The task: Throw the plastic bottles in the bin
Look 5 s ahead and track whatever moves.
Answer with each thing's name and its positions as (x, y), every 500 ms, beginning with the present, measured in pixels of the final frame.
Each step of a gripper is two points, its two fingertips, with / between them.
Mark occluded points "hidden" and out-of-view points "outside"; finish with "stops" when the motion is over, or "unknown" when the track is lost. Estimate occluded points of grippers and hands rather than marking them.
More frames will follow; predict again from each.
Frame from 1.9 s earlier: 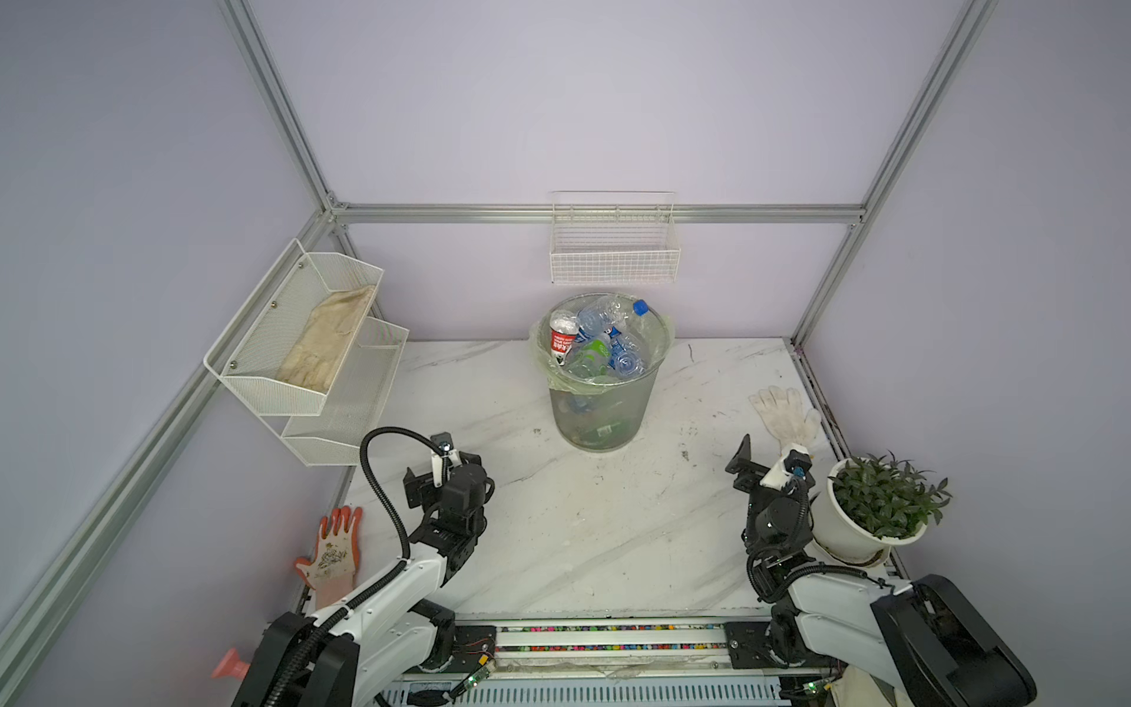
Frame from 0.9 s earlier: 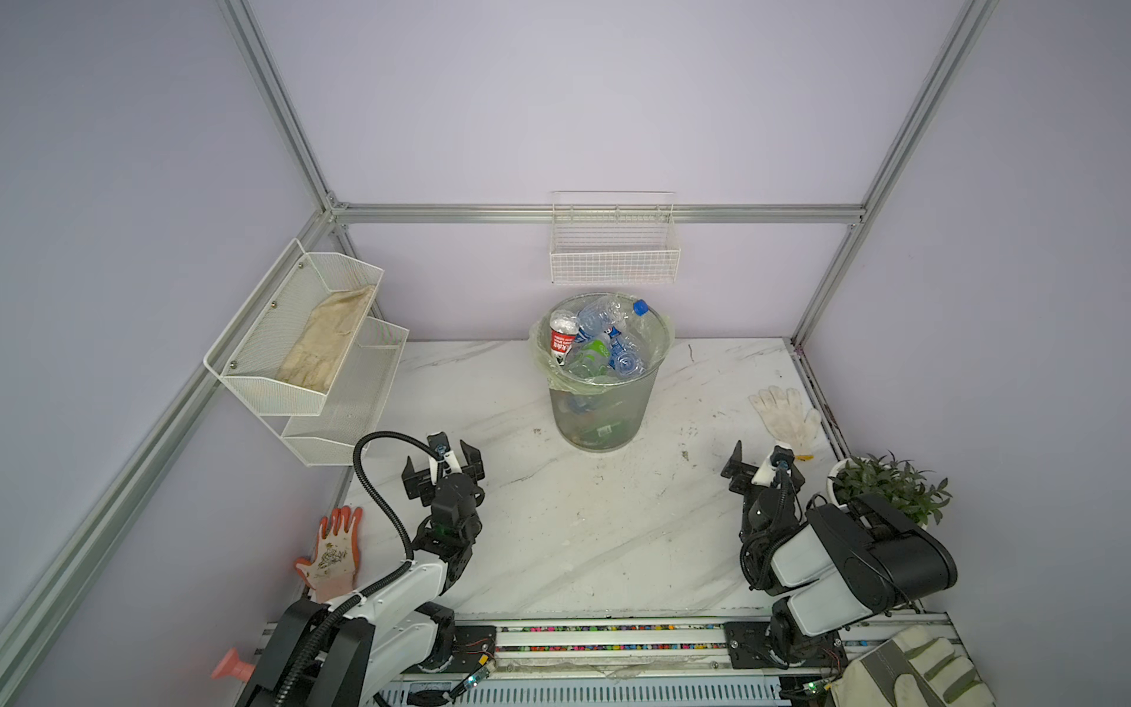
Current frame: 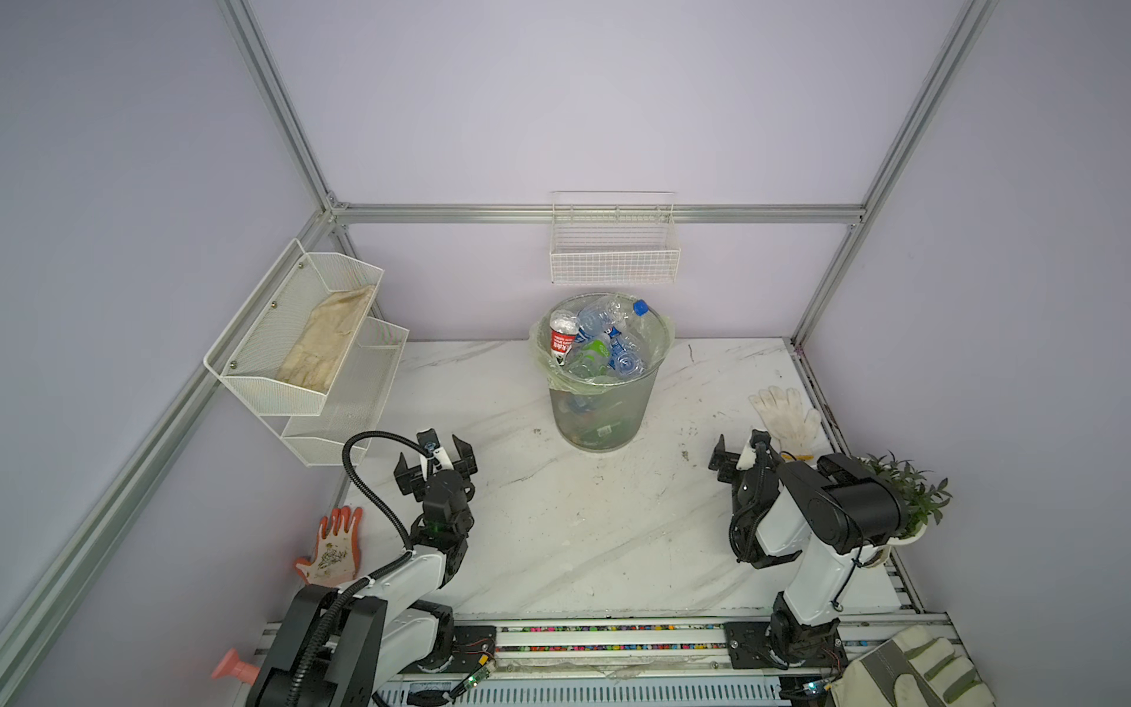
robot's left gripper: (403, 453)/(452, 436) (400, 452)/(448, 435) (409, 454)/(455, 442) (424, 442)/(469, 436) (422, 449)/(466, 442) (435, 442)/(479, 440) stops
robot's right gripper: (722, 437)/(766, 444) (721, 435)/(765, 441) (721, 434)/(765, 440) (719, 409)/(763, 416) (728, 401)/(770, 410) (733, 403)/(776, 414) (718, 404)/(760, 409) stops

